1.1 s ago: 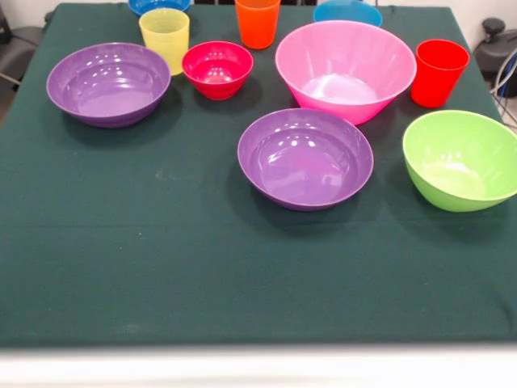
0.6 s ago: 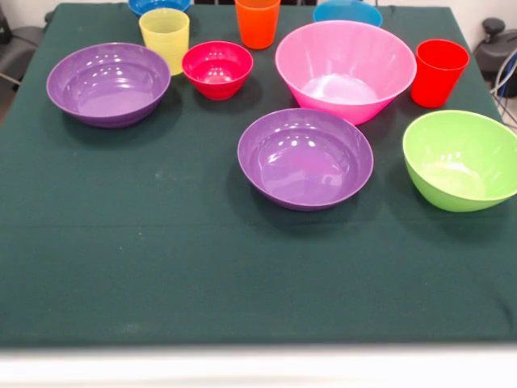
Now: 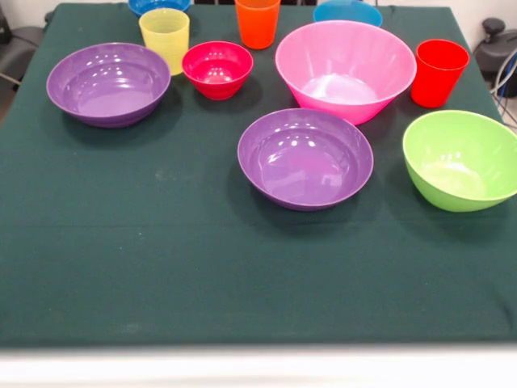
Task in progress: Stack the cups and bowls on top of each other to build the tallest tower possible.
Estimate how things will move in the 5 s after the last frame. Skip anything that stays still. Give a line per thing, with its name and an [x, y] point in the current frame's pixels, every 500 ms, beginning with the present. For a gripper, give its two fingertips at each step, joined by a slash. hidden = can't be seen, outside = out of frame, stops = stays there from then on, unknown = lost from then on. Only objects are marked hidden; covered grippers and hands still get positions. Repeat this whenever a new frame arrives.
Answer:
robot gripper: outside outside outside outside outside [346, 21]/[391, 23] [336, 30]/[378, 33] [321, 36]/[363, 40] [301, 48]/[343, 53] [257, 55]/[302, 63] [233, 67]/[279, 73]

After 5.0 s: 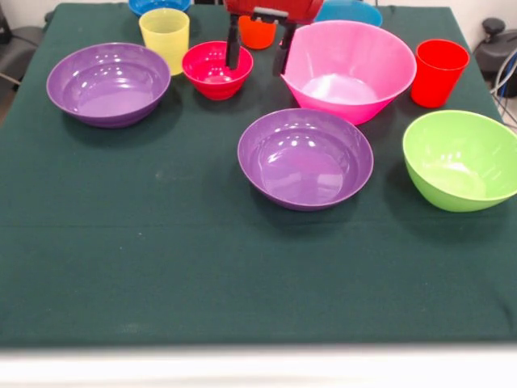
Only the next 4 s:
robot gripper: [231, 68]/[277, 74] [251, 91]/[297, 95] [275, 90]/[320, 91] [286, 84]/[330, 83] [284, 80]/[329, 78] [274, 79]/[317, 79] [270, 85]/[313, 85] [265, 108]/[308, 108] [254, 139]/[297, 138]

